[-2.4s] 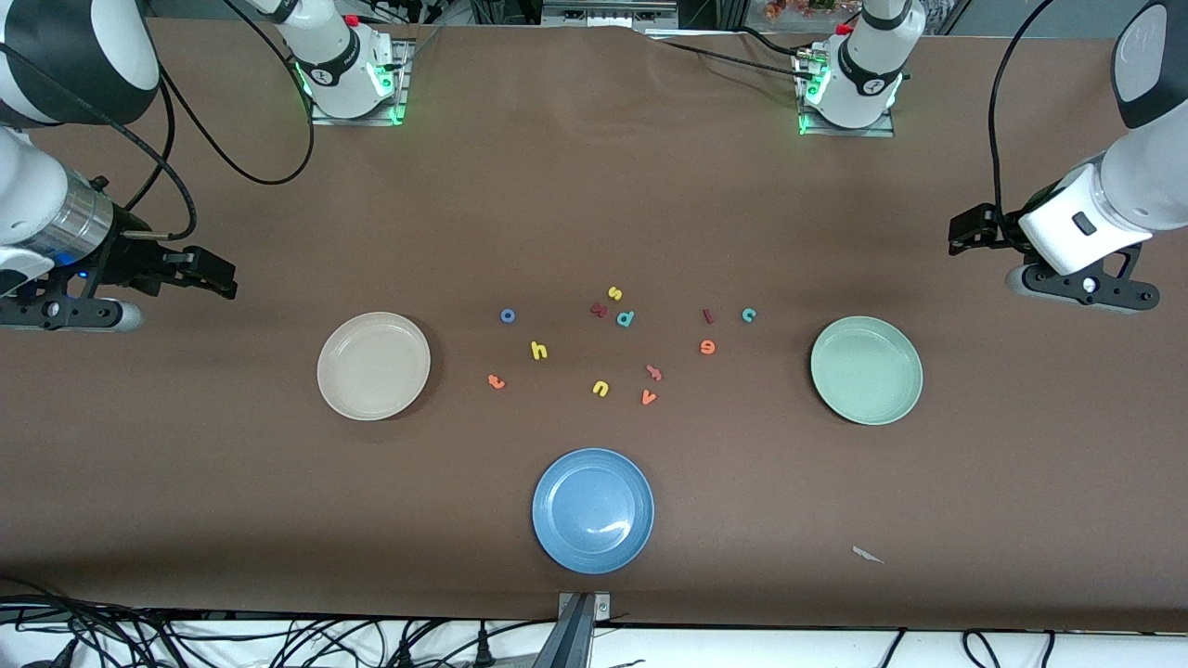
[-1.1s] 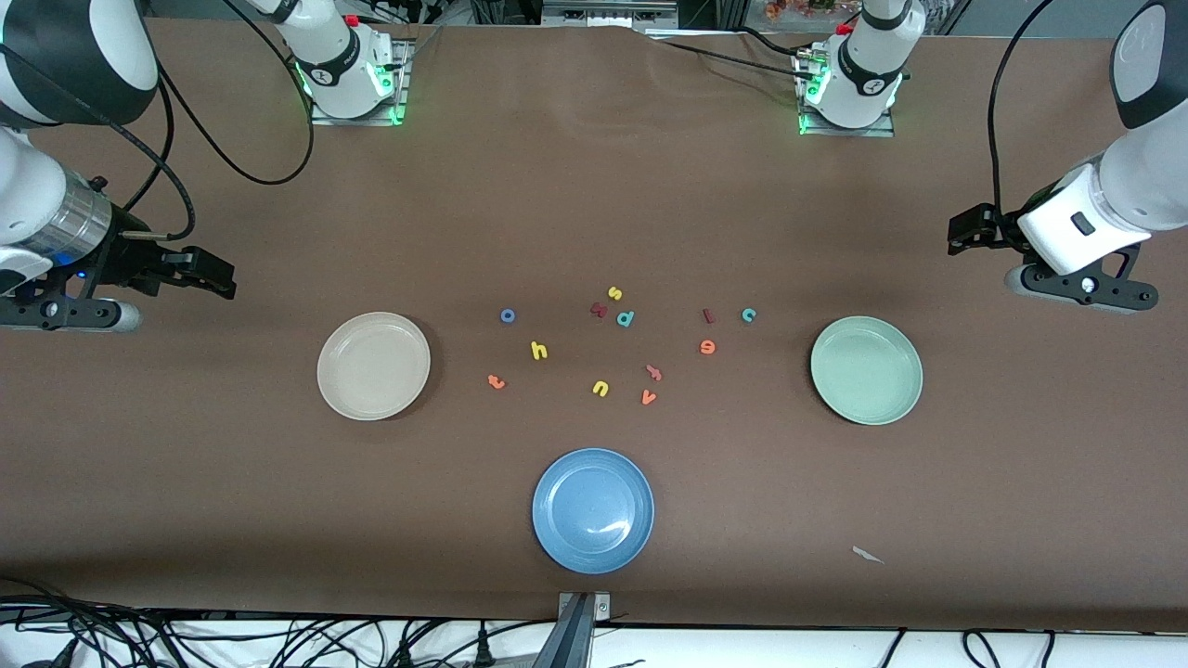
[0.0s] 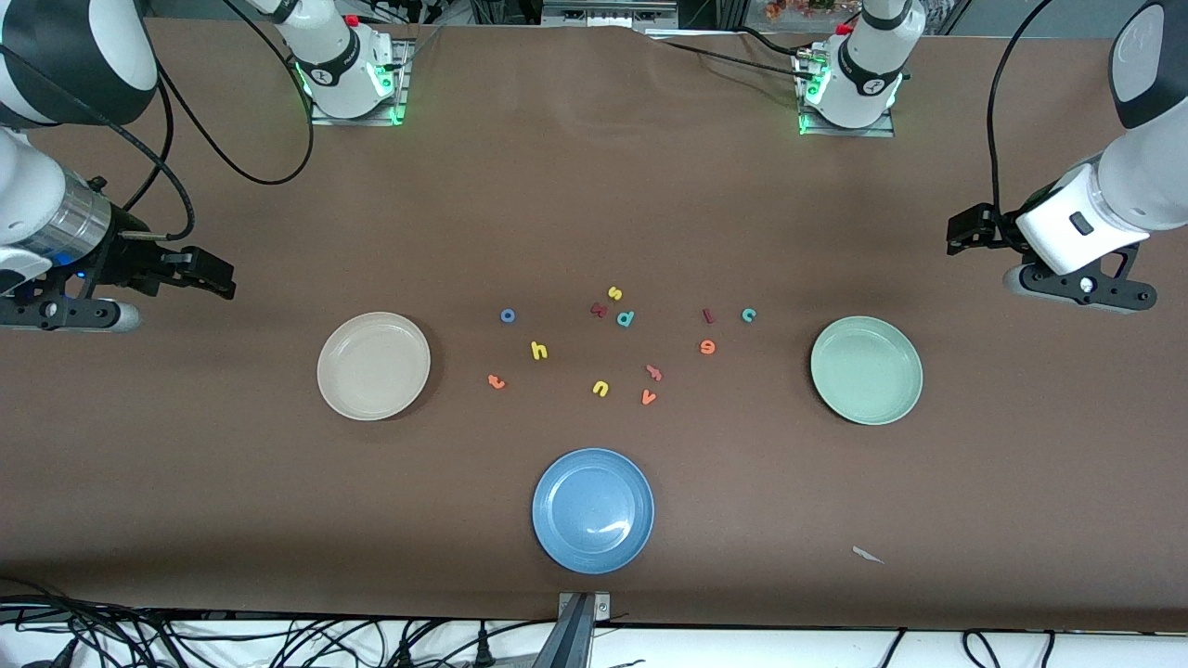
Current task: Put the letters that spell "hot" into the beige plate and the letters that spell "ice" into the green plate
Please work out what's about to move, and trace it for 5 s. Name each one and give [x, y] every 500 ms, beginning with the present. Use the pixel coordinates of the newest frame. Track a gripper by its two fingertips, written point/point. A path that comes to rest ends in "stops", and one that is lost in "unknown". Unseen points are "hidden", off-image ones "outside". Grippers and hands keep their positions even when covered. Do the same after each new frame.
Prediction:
robot's right gripper: [160, 290]/[230, 293] [160, 290]/[229, 293] [163, 291]/[232, 294] [157, 286]/[225, 290] [176, 291]/[244, 293] [224, 296]/[291, 293] [236, 310]/[299, 304] [324, 329]/[381, 334] [405, 311]/[460, 323] [438, 308]/[493, 312] [438, 308]/[493, 309]

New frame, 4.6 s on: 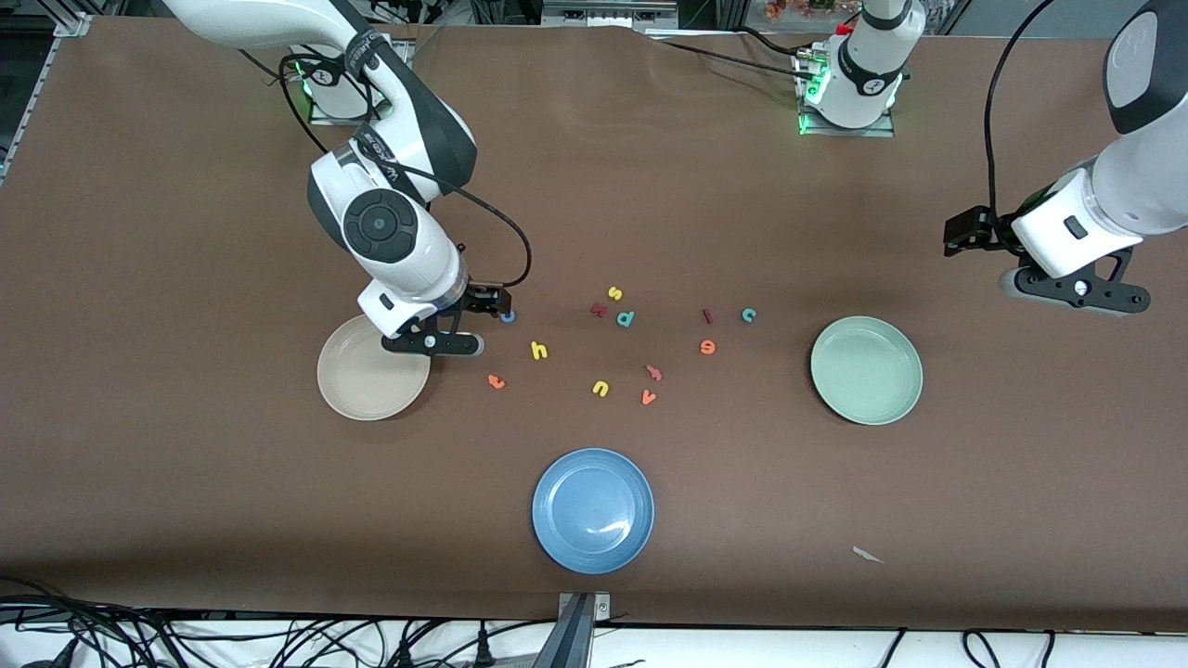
blue letter o: [507, 315] [507, 315] [507, 315] [507, 315] [507, 315] [507, 315] [507, 315] [507, 315] [507, 315] [482, 317] [433, 319]
robot's left gripper: [949, 249]/[1017, 262] [949, 249]/[1017, 262] [949, 249]/[1017, 262] [949, 249]/[1017, 262] [949, 249]/[1017, 262] [949, 250]/[1016, 263] [948, 252]/[1016, 264] [948, 268]/[1013, 280] [949, 288]/[1010, 300] [940, 298]/[998, 309] [943, 299]/[1001, 310]
robot's right gripper: [437, 309]/[492, 312] [438, 307]/[492, 308] [438, 299]/[489, 305] [454, 305]/[502, 315] [469, 302]/[516, 312] [479, 305]/[524, 315] [481, 307]/[523, 316] [486, 309]/[520, 316] [496, 312]/[515, 316] [497, 315]/[510, 318] [431, 314]/[446, 316]

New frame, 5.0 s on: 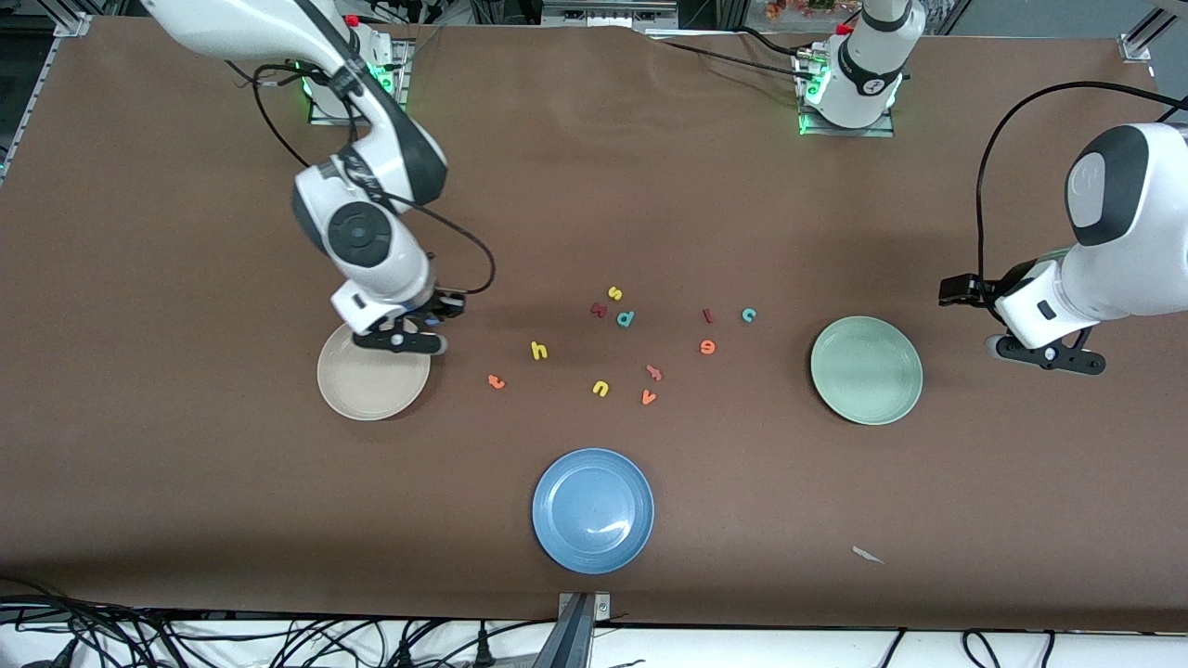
blue letter o: [431, 319] [399, 333] [381, 349] [382, 353] hidden hidden [382, 353] stops
robot's left gripper: [943, 299]/[1001, 310] [943, 301]/[1001, 312] [925, 311]/[980, 320] [847, 328]/[897, 323] [775, 323]/[821, 307] [760, 314]/[801, 294] [733, 312]/[769, 288] [732, 316]/[759, 297] [734, 318]/[757, 301] [738, 317]/[753, 306] [741, 316]/[750, 310]
robot's right gripper: [426, 314]/[441, 316] [362, 331]/[378, 330] [364, 345]/[382, 344] [360, 345]/[391, 345] [431, 350]/[462, 355] [461, 364]/[490, 373] [466, 364]/[491, 379] [474, 375]/[497, 393] stops

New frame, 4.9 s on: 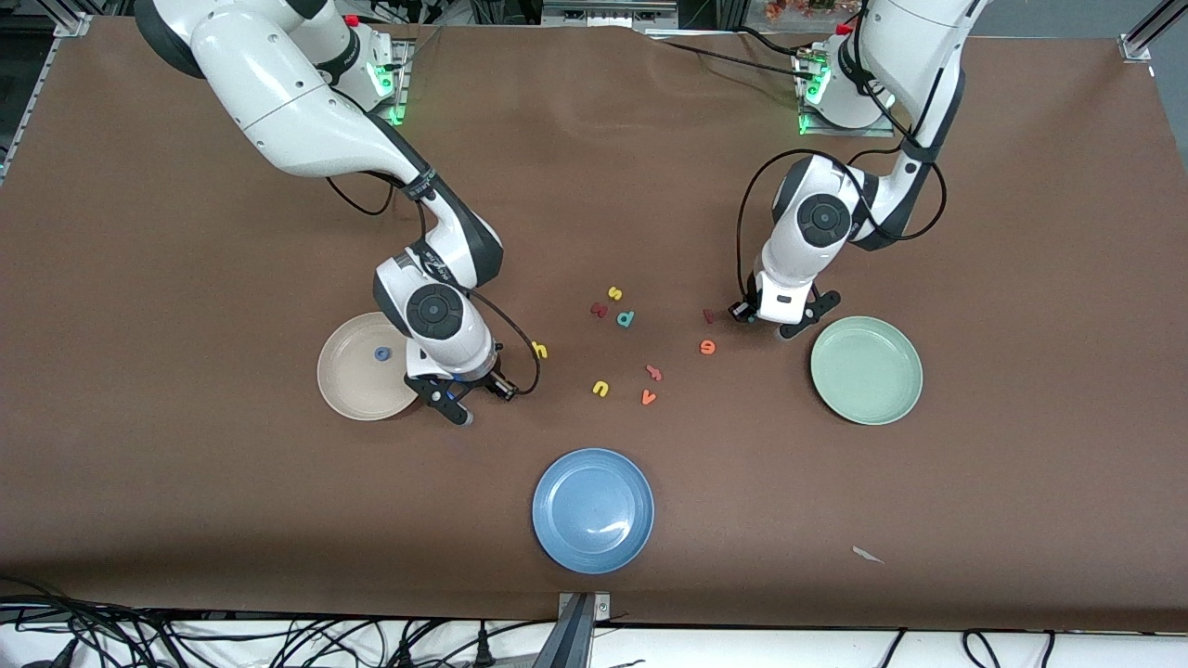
small white scrap: [865, 553] [856, 530] [831, 518] stops
robot's left gripper: [741, 316]/[750, 309] [754, 324]/[764, 317] [827, 317]/[839, 313] [837, 327]/[866, 319] [805, 337]/[850, 316] [725, 331]/[763, 302] [696, 328]/[728, 304] [700, 326]/[718, 313] [701, 320]/[707, 316] [724, 316]/[727, 314] [839, 317]/[843, 316]
robot's right gripper: [481, 376]/[503, 393] [487, 380]/[501, 391] [487, 381]/[501, 392] [458, 378]/[473, 387] [375, 359]/[393, 366] [371, 348]/[400, 359] [429, 340]/[456, 354] [488, 346]/[512, 365] [520, 346]/[542, 368] stops

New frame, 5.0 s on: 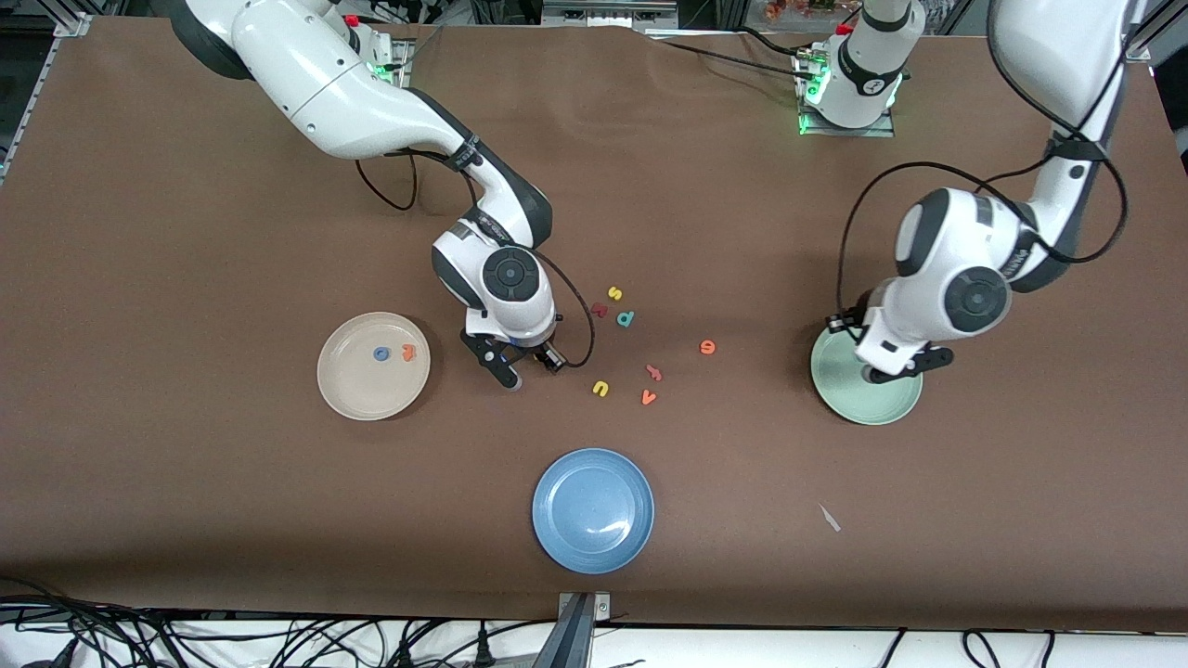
orange letter e: [707, 347] [707, 347] [707, 347] [707, 347] hidden hidden hidden hidden hidden hidden [878, 338]
robot's left gripper: [844, 318]/[847, 317] [840, 330]/[857, 327] [806, 344]/[853, 326] [718, 344]/[756, 317] [698, 357]/[733, 333] [696, 358]/[724, 339] [702, 354]/[715, 345] [708, 352]/[719, 344] [816, 338]/[831, 332] [892, 341]/[908, 339] [885, 337]/[927, 332]
robot's right gripper: [527, 341]/[549, 364] [525, 337]/[551, 366] [525, 337]/[551, 365] [529, 342]/[550, 364] [533, 347]/[547, 362] [506, 356]/[521, 370] [435, 344]/[454, 355] [362, 336]/[383, 344] [352, 329]/[391, 344] [345, 328]/[393, 346] [316, 304]/[374, 318]

